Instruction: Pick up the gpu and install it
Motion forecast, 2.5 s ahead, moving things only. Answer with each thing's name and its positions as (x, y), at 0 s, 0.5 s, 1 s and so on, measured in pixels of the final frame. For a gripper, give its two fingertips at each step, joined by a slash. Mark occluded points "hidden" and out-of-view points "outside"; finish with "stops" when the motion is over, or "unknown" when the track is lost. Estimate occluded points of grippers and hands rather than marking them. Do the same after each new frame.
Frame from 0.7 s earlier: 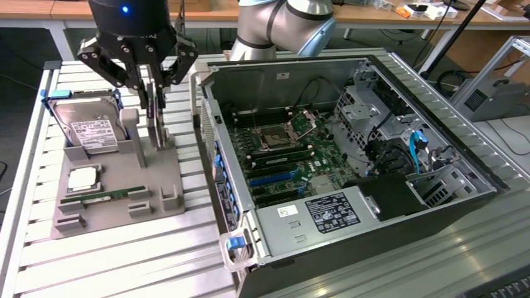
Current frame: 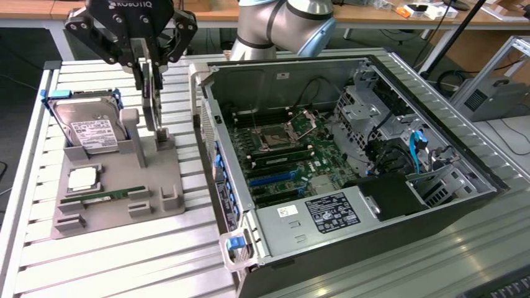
graphics card: (151, 98) (155, 98) (165, 96) (182, 89) (199, 86) (210, 84)
gripper: (157, 83)/(143, 84) (157, 83)/(143, 84) (166, 82)/(152, 83) (185, 81)/(171, 81) (204, 79)/(192, 79) (223, 76)/(211, 77)

